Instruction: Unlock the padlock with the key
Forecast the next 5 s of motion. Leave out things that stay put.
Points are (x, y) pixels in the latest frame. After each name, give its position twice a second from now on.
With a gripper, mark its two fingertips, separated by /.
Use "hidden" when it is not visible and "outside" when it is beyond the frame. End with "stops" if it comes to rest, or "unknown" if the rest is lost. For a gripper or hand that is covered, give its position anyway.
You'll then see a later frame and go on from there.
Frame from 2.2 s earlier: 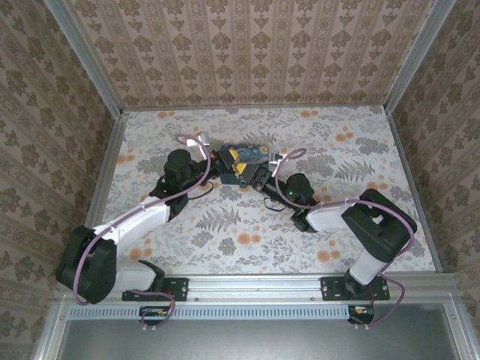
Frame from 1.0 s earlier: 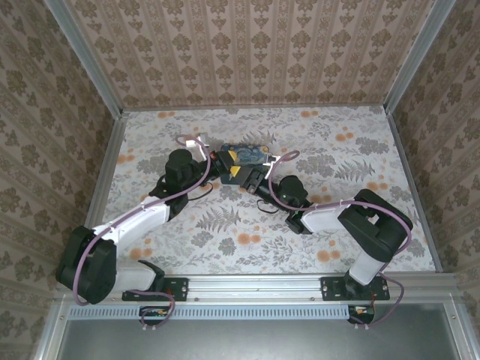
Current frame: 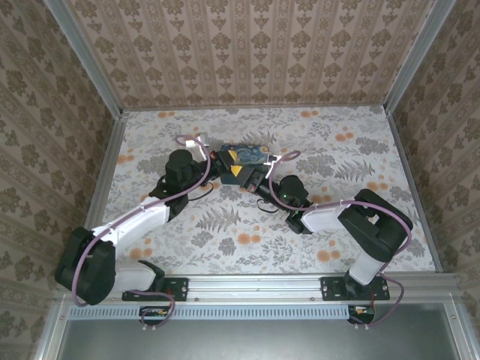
robot's left gripper: (235, 154)/(235, 154) (234, 157)/(234, 157) (232, 160)/(232, 160) (209, 160)/(219, 152) (217, 184)/(235, 181) (226, 196)/(246, 198) (235, 187)/(254, 191) (241, 182)/(260, 187) (248, 182)/(266, 186) (248, 180)/(265, 182) (250, 179)/(265, 180)
robot's right gripper: (234, 167)/(234, 167) (235, 169)/(235, 169) (235, 171)/(235, 171) (250, 166)/(250, 166) (256, 145)/(256, 145) (247, 148)/(247, 149) (244, 150)/(245, 150) (247, 152)/(247, 152) stops

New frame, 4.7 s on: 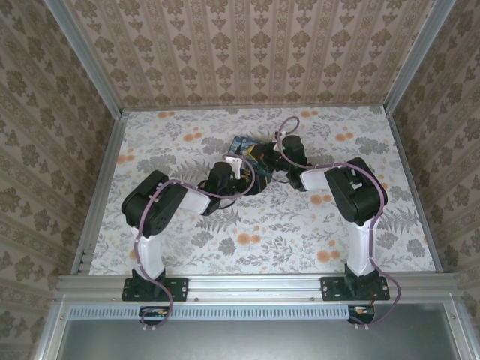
robot's left gripper: (250, 179)/(266, 180) (251, 178)/(264, 178) (251, 179)/(262, 178) (251, 179)/(262, 177) (252, 177)/(262, 175) (252, 177)/(258, 176) (250, 178)/(253, 177) (251, 177)/(252, 177) (251, 176)/(252, 176) (245, 181)/(246, 181) (243, 184)/(244, 184)
robot's right gripper: (249, 151)/(249, 152) (249, 151)/(249, 152) (249, 151)/(250, 151) (249, 151)/(250, 151) (249, 151)/(249, 151) (249, 151)/(250, 151) (249, 151)/(249, 151) (249, 151)/(250, 151) (250, 150)/(250, 150) (259, 160)/(259, 160) (266, 199)/(266, 199)

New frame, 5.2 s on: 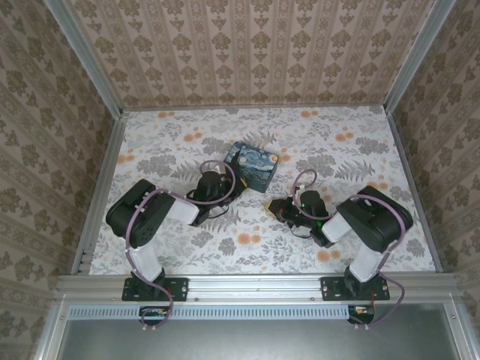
robot's right gripper: (266, 206)/(266, 206) (260, 204)/(260, 204) (259, 200)/(259, 201) (257, 196)/(257, 197) stops

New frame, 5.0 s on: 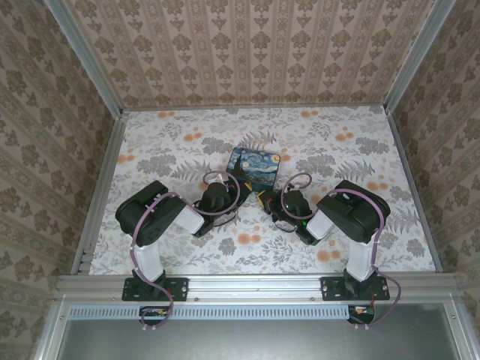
robot's right gripper: (258, 195)/(258, 195) (257, 194)/(257, 194) (256, 193)/(256, 193) (255, 192)/(255, 193) (254, 191)/(254, 191) (254, 189)/(254, 190) (253, 187)/(253, 188) (252, 187)/(252, 188) (251, 184)/(251, 184) (255, 187)/(256, 187) (257, 190)/(257, 191)

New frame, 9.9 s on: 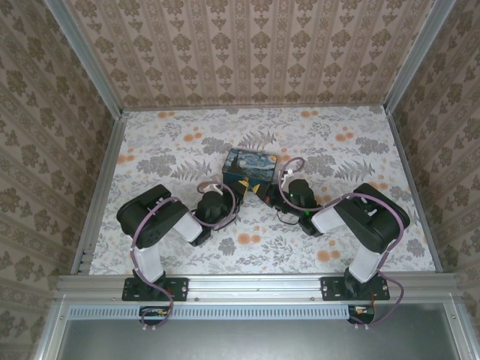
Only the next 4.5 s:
blue Starry Night tin box: (250, 170) (249, 171) (249, 172) (249, 172) (248, 171) (246, 171) (248, 176) (250, 179) stops
robot's left gripper: (248, 186)/(248, 185) (247, 187)/(247, 186) (247, 189)/(247, 188) (246, 190)/(246, 189) (246, 189)/(246, 188) (246, 189)/(246, 188) (251, 197)/(251, 196) (250, 201)/(250, 200) stops
robot's right gripper: (253, 188)/(254, 189) (253, 189)/(253, 189) (253, 192)/(253, 192) (252, 192)/(252, 192) (251, 189)/(251, 189) (251, 188)/(251, 189) (256, 181)/(259, 194) (268, 193)/(275, 203) (265, 210)/(278, 207) (259, 221)/(270, 213)

